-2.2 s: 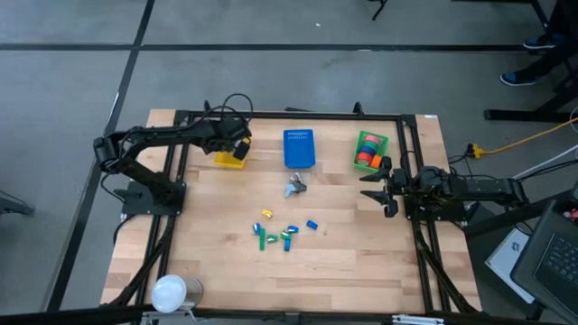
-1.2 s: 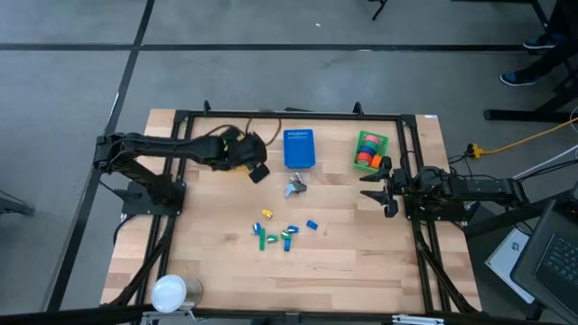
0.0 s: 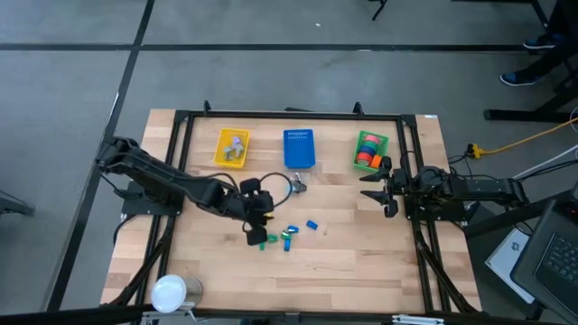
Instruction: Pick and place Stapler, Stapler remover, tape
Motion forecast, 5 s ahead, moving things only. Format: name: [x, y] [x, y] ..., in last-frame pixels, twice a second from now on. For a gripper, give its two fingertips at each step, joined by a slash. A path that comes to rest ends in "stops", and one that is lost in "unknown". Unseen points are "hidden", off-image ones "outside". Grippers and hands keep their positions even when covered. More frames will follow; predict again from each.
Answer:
light blue mini stapler: [290, 190] [290, 190] [290, 190] [290, 190] [291, 191] [290, 188] [279, 178] [269, 167] hidden [228, 154] [228, 156]
robot's left gripper: [273, 210]/[274, 217] [288, 200]/[289, 207] [285, 185]/[287, 190] [287, 185]/[288, 190] [290, 189]/[291, 192] [293, 190]/[293, 190] [289, 188]/[289, 188] [272, 168]/[272, 168] [238, 140]/[238, 140] [230, 139]/[230, 139] [232, 140]/[232, 140]

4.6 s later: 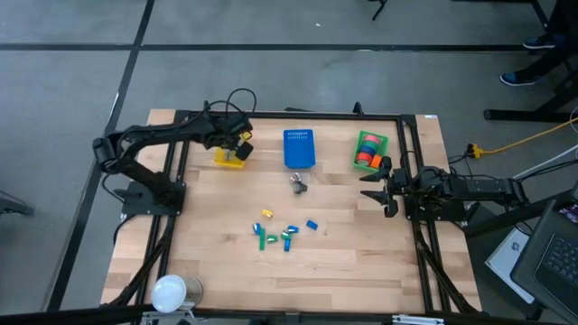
robot's left gripper: [233, 139]/[233, 139] [232, 139]/[232, 140] [234, 137]/[238, 140] [273, 165]/[274, 170] [288, 211]/[287, 217] [304, 217]/[303, 223] [304, 199]/[304, 204] [301, 195]/[301, 200] [300, 192]/[300, 197] stops

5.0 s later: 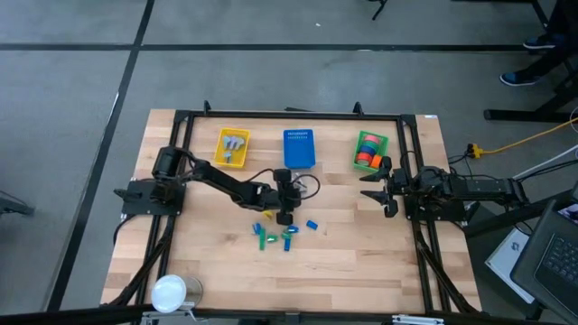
dark staple remover: [300, 188] [299, 189] [298, 185] [284, 165] hidden hidden hidden hidden hidden hidden hidden
robot's left gripper: [299, 190]/[299, 198] [298, 191]/[298, 192] [299, 188]/[299, 190] [282, 165]/[282, 166] [260, 145]/[261, 146] [245, 138]/[246, 140] [233, 136]/[234, 137] [231, 139]/[232, 140] [233, 146]/[235, 147] [237, 145]/[241, 152] [241, 145]/[245, 152]

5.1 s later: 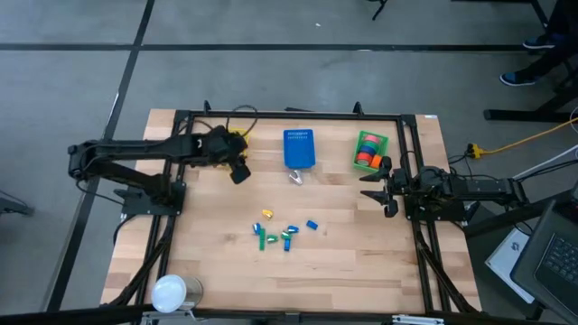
robot's left gripper: [243, 150]/[247, 157] [263, 170]/[266, 178] [279, 187]/[281, 195] [300, 194]/[301, 202] [307, 193]/[308, 201] [311, 189]/[312, 198] [310, 189]/[312, 198] [310, 189]/[312, 198] [299, 175]/[302, 185] [292, 174]/[292, 183] [292, 176]/[292, 182]

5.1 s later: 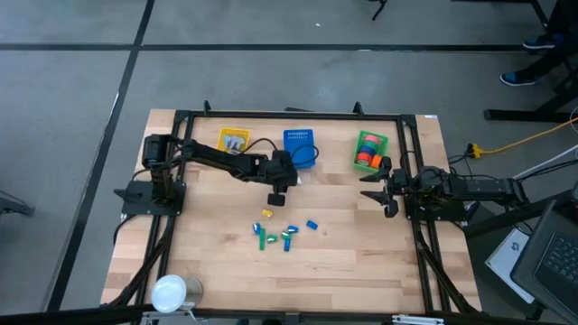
robot's left gripper: [293, 178]/[292, 183] [291, 179]/[291, 183] [293, 180]/[293, 180] [284, 171]/[284, 171] [259, 154]/[259, 154] [241, 138]/[241, 139] [234, 131]/[234, 131] [227, 135]/[227, 136] [229, 144]/[229, 144] [227, 141]/[229, 143] [245, 136]/[248, 140]

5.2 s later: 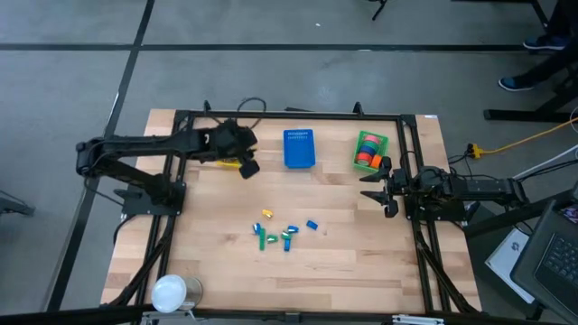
robot's left gripper: [253, 144]/[256, 149] [262, 181]/[263, 188] [258, 217]/[256, 224] [258, 225]/[254, 231] [264, 222]/[254, 229] [260, 225]/[254, 228] [260, 221]/[258, 223] [286, 176]/[286, 179] [295, 137]/[296, 140] [299, 136]/[301, 138] [297, 141]/[299, 143]

